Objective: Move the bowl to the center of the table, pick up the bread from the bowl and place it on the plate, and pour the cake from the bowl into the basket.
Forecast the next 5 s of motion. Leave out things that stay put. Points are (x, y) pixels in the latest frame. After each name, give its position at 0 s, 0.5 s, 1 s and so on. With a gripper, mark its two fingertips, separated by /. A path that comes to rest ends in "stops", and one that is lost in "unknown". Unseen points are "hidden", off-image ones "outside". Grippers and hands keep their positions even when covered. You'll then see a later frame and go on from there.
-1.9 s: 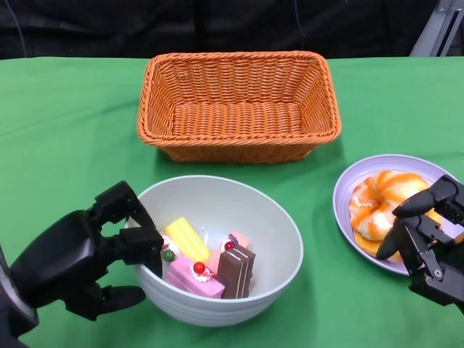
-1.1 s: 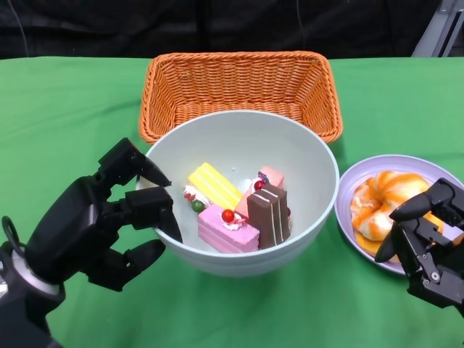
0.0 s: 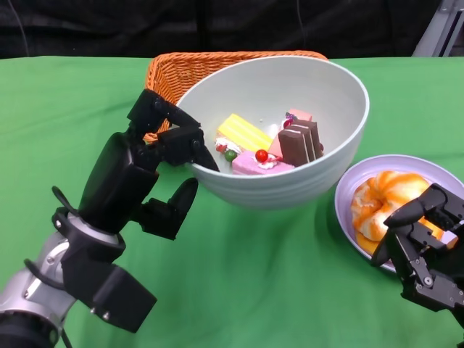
pale grey bowl: (273, 132) (289, 104) (296, 71) (301, 38) (306, 32) (311, 27) (294, 16) (267, 16) (241, 39) (240, 49) (251, 39)
yellow cake slice: (243, 136) (263, 116) (272, 88) (277, 58) hidden hidden hidden hidden hidden hidden hidden
bright pink cake slice: (262, 169) (280, 139) hidden hidden hidden hidden hidden hidden hidden hidden hidden
chocolate cake slice: (301, 147) (317, 110) (321, 67) (322, 23) hidden hidden hidden (246, 109) hidden hidden hidden
peach-pink cake slice: (291, 133) (309, 101) hidden hidden hidden hidden hidden hidden hidden (184, 93) (184, 93)
left gripper: (195, 179)/(218, 171) (217, 160)/(230, 140) (235, 130)/(239, 101) (252, 98)/(247, 62) (272, 84)/(259, 46) (291, 70)/(270, 29) (270, 40)/(245, 16) (256, 32)/(233, 12) (259, 32)/(228, 20) (260, 28)/(231, 25) (255, 12)/(233, 17)
right gripper: (372, 265)/(384, 223) (370, 265)/(382, 224) (369, 268)/(381, 226) (368, 270)/(379, 228) (368, 273)/(379, 230) (368, 275)/(378, 232) (368, 276)/(377, 235) stops

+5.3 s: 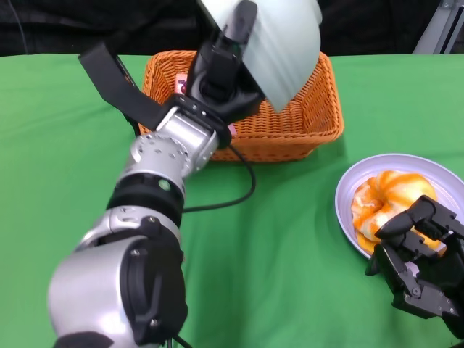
pale grey bowl: (260, 30) (265, 13) (269, 10) (273, 6) (264, 7) (252, 11) (274, 36) (284, 61) (290, 95) (290, 143) (277, 200)
left gripper: (251, 1)/(233, 11) (226, 0)/(239, 0) (224, 0)/(241, 0) (221, 0)/(242, 0) (235, 0)/(231, 0) (242, 14)/(217, 5) (243, 75)/(230, 35) (226, 108)/(230, 81) (210, 139)/(223, 125) (193, 168)/(206, 164) (175, 203)/(187, 207)
right gripper: (366, 274)/(375, 235) (365, 276)/(374, 237) (365, 276)/(373, 237) (365, 276)/(373, 236) (365, 275)/(372, 236) (364, 273)/(372, 235) (364, 272)/(370, 233) (363, 268)/(370, 229) (363, 265)/(369, 225) stops

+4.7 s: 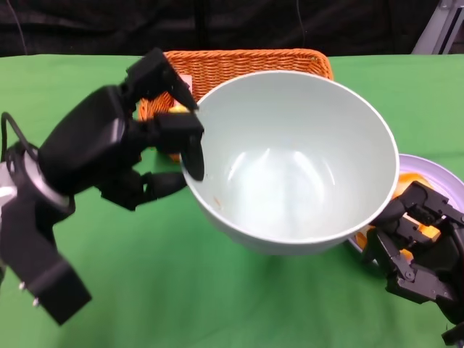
pale grey bowl: (290, 162) (268, 225) (234, 281) (216, 298) (197, 284) (188, 258) (193, 242) (201, 248) (204, 255) (200, 260) (200, 264)
left gripper: (186, 180)/(199, 180) (167, 219)/(180, 225) (150, 243)/(163, 257) (139, 251)/(149, 268) (122, 237)/(136, 249) (116, 209)/(132, 220) (121, 194)/(135, 207) (126, 210)/(146, 210) (128, 236)/(156, 196) (122, 246)/(140, 161) (126, 237)/(131, 153)

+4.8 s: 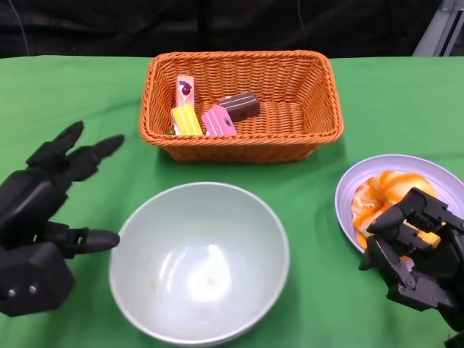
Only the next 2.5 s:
left gripper: (119, 239)/(123, 138) (136, 233)/(142, 176) (153, 227)/(161, 214) (162, 231)/(165, 237) (165, 242)/(159, 249) (169, 254)/(153, 261)
right gripper: (360, 269)/(366, 231) (358, 269)/(365, 230) (356, 269)/(363, 229) (351, 271)/(357, 230) (344, 274)/(347, 233) (337, 278)/(338, 235)

